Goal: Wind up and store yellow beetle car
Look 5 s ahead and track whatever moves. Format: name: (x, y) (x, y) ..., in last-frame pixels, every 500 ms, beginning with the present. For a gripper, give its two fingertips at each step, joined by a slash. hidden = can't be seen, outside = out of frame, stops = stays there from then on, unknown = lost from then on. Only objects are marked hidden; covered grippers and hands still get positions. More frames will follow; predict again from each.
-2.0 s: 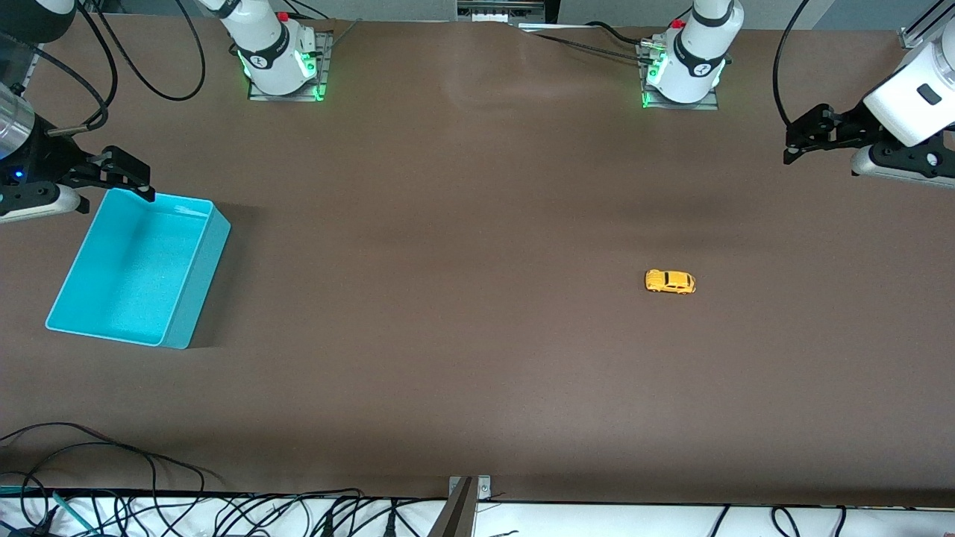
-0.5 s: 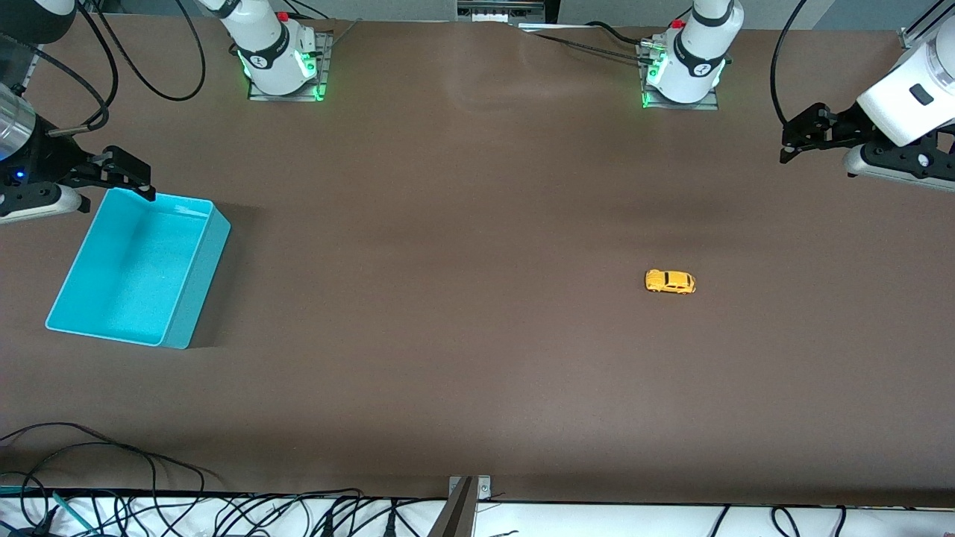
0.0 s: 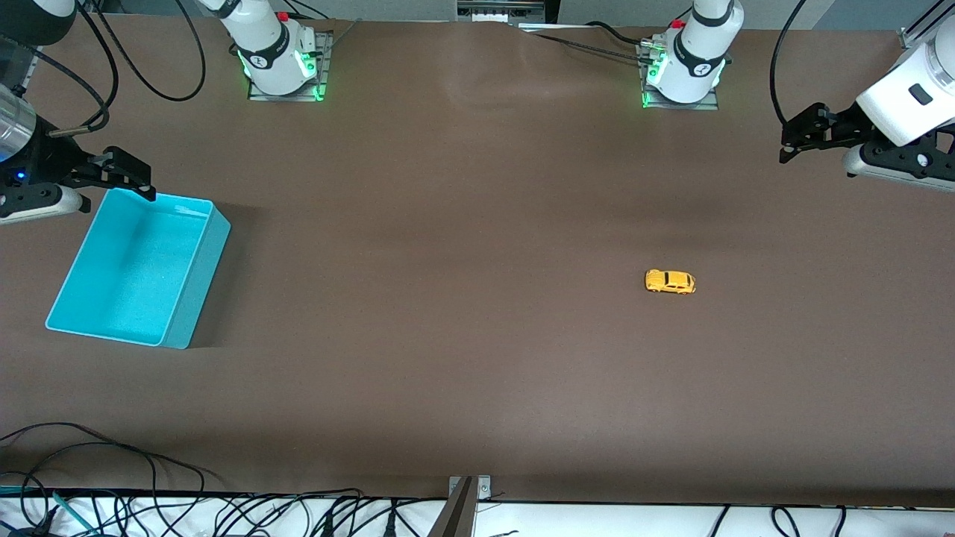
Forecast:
robot's left gripper: (784, 157)/(845, 169) (784, 157)/(845, 169) (784, 157)/(845, 169) (782, 156)/(843, 169) (756, 159)/(814, 175) (712, 190)/(764, 207) (681, 219)/(723, 244) (673, 235)/(700, 269) (667, 254)/(684, 291) (672, 260)/(680, 297) (666, 260)/(670, 296)

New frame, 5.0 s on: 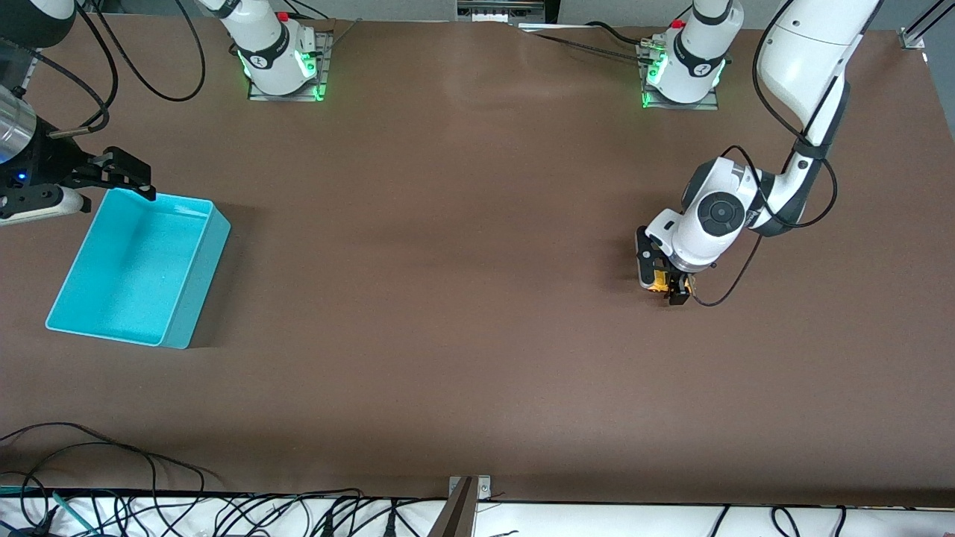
yellow beetle toy car: (670, 282) (670, 282) (670, 280) (673, 280) (699, 282) (726, 283) (743, 283) (753, 284) (756, 285) (757, 286) (721, 287)
robot's left gripper: (665, 259)/(669, 295) (664, 267)/(666, 290) (665, 271)/(667, 289) (666, 271)/(667, 289) (692, 274)/(694, 291) (723, 275)/(725, 293) (739, 276)/(741, 293) (747, 277)/(749, 294) (750, 277)/(752, 295) (751, 277)/(753, 295) (753, 275)/(756, 302)

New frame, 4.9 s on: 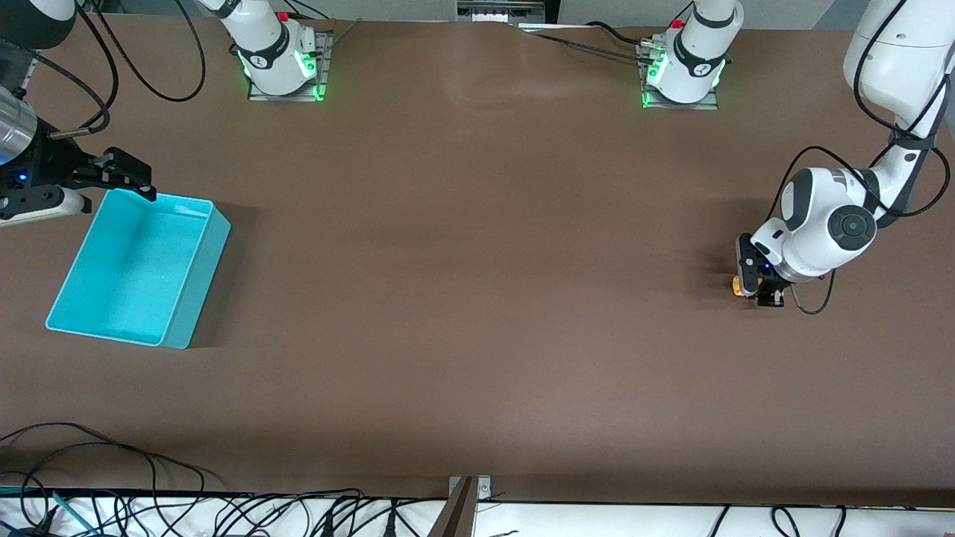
yellow beetle toy car: (757, 286) (635, 289) (513, 291) (390, 293) (275, 296) (232, 298) stops
robot's left gripper: (751, 276)/(754, 297) (758, 270)/(762, 308) (766, 255)/(770, 296) (782, 240)/(793, 285) (762, 208)/(785, 256) (753, 175)/(792, 218) (740, 171)/(794, 201) (771, 163)/(830, 178) (765, 161)/(825, 173) (770, 167)/(829, 176) (772, 169)/(831, 177)
robot's right gripper: (92, 207)/(151, 196) (92, 207)/(151, 196) (92, 207)/(151, 196) (92, 208)/(151, 196) (92, 208)/(151, 196) (94, 209)/(153, 197) (104, 216)/(161, 204) (124, 246)/(177, 229) (148, 277)/(195, 256) (175, 290)/(212, 259) (196, 304)/(220, 267)

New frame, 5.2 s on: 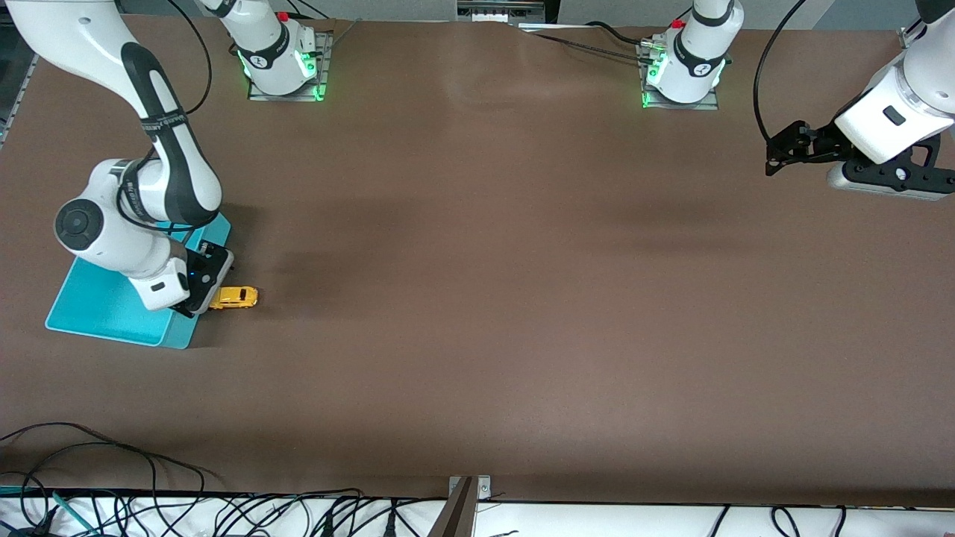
yellow beetle toy car: (233, 298) (234, 297) (235, 293) (221, 285) (194, 274) (168, 263) (138, 248) (137, 236) (146, 230) (149, 229) (154, 231)
robot's right gripper: (208, 306)/(228, 269) (228, 305)/(244, 270) (241, 302)/(251, 277) (240, 302)/(247, 282) (226, 292)/(233, 270) (199, 279)/(203, 256) (141, 261)/(142, 238) (151, 247)/(149, 226) (158, 238)/(156, 219) (160, 235)/(158, 216) (157, 242)/(152, 209)

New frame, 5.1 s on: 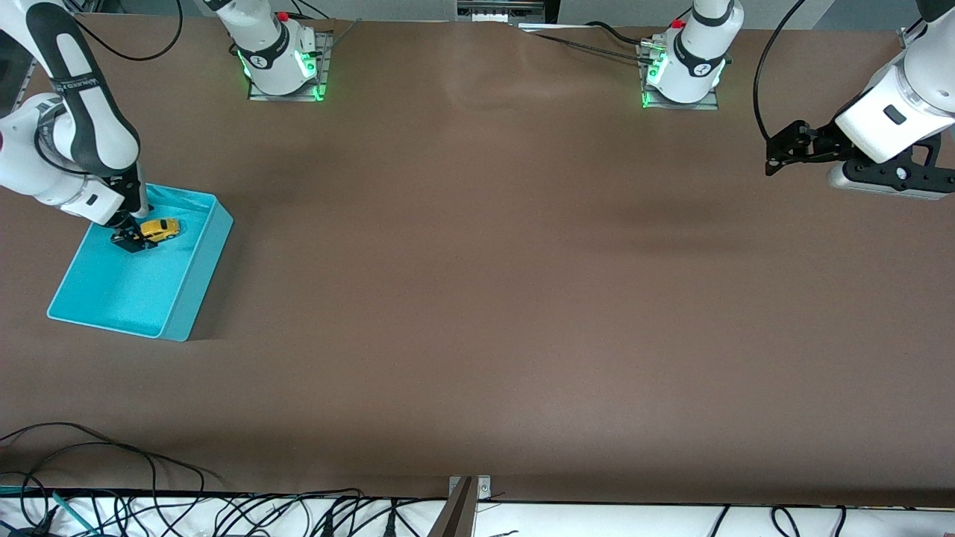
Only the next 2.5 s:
robot's right gripper: (153, 245)/(149, 211) (139, 251)/(144, 213) (136, 254)/(156, 215) (134, 245)/(173, 212) (125, 223)/(177, 199) (108, 179)/(166, 162)

